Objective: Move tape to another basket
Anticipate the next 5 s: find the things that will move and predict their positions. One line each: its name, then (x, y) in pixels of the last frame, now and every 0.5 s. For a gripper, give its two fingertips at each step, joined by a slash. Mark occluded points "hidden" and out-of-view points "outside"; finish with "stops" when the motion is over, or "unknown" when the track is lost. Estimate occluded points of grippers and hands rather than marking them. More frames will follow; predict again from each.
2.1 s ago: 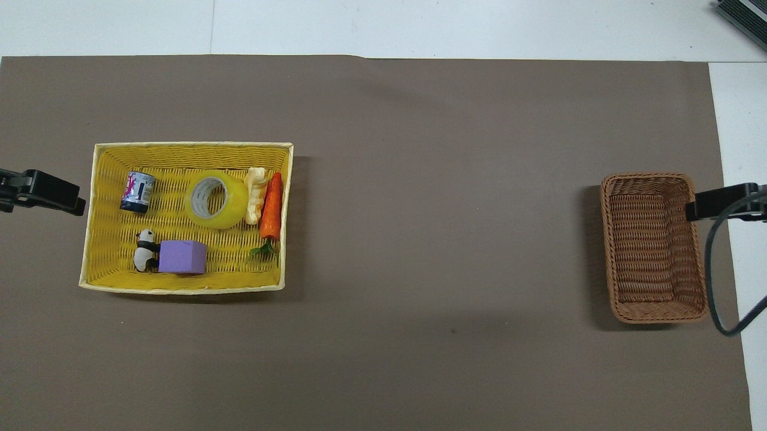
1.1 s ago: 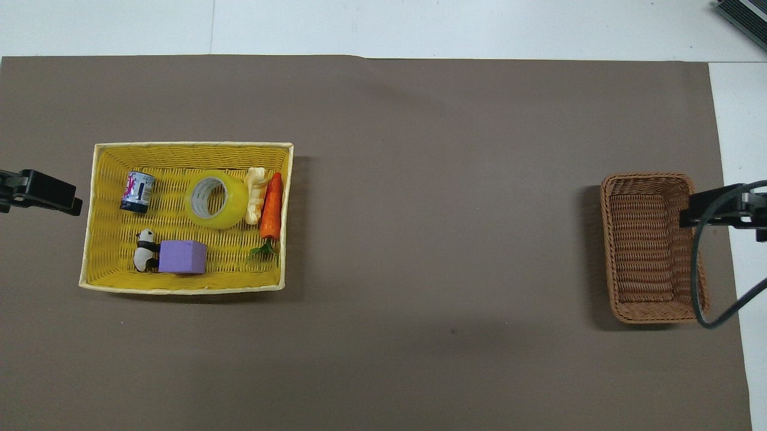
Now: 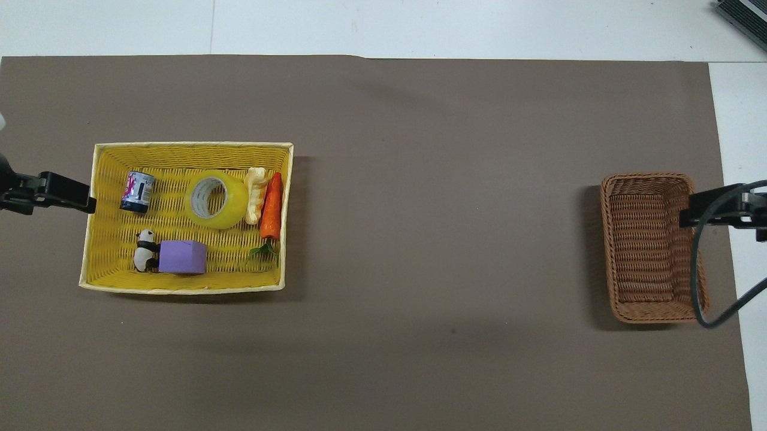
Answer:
yellow tape roll: (216, 200) (216, 200) (216, 200) (215, 201) (211, 201) (200, 191) (204, 176) (276, 181) (362, 202) (437, 225) (476, 245)
robot's left gripper: (88, 205)/(28, 207) (131, 203)/(81, 205) (183, 201)/(143, 206) (197, 202)/(161, 210) (197, 204)/(185, 207) (182, 193)/(173, 195) (180, 180)/(171, 184) (260, 185)/(250, 190) (343, 211)/(333, 214) (420, 229)/(409, 232) (455, 251)/(443, 253)
robot's right gripper: (758, 232)/(686, 219) (758, 232)/(686, 219) (758, 232)/(686, 219) (758, 232)/(686, 219) (758, 232)/(686, 219) (756, 232)/(684, 220) (721, 241)/(656, 228) (676, 235)/(616, 223) (615, 218)/(559, 199) (551, 221)/(501, 199) (535, 232)/(488, 209)

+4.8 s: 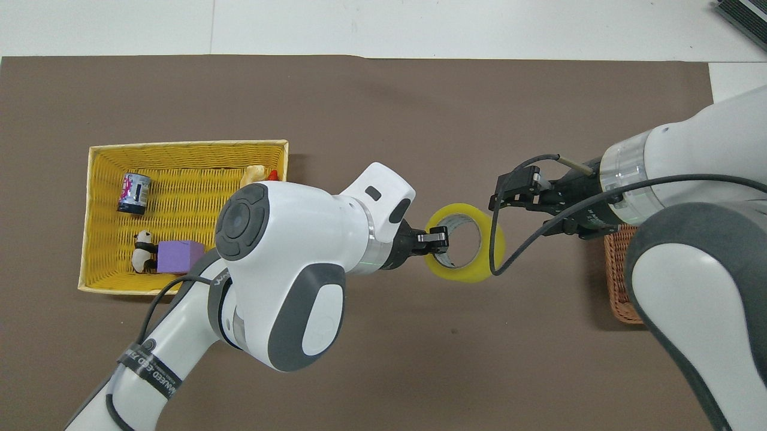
yellow tape roll: (464, 243) (489, 247) (496, 232) (500, 237) (503, 233) (523, 227) (593, 230) (643, 234) (653, 249) stops
robot's left gripper: (442, 244)/(430, 246) (465, 246)/(453, 247) (474, 233)/(462, 235) (478, 236)/(466, 238) (488, 230)/(454, 236) (460, 208)/(411, 230) (373, 195)/(327, 221) (234, 182)/(186, 195) (115, 196)/(52, 190) (82, 209)/(12, 204) (81, 209)/(10, 204)
robot's right gripper: (542, 227)/(494, 204) (542, 235)/(497, 215) (545, 249)/(500, 235) (530, 251)/(504, 243) (531, 250)/(508, 242) (533, 238)/(529, 236) (604, 244)/(600, 243) (666, 238)/(662, 237) (666, 252)/(663, 251) (667, 249)/(665, 249) (677, 249)/(656, 249)

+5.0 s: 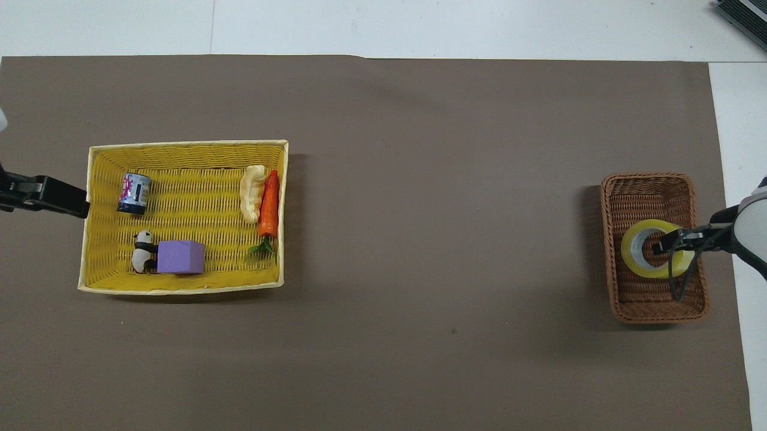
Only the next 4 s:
yellow tape roll: (658, 249) (649, 255) (652, 264) stops
robot's right gripper: (676, 250)/(656, 250) (692, 244)/(654, 244) (700, 231)/(661, 232) (689, 203)/(638, 198) (731, 219)/(668, 204) outside/(720, 211) outside/(716, 220) stops

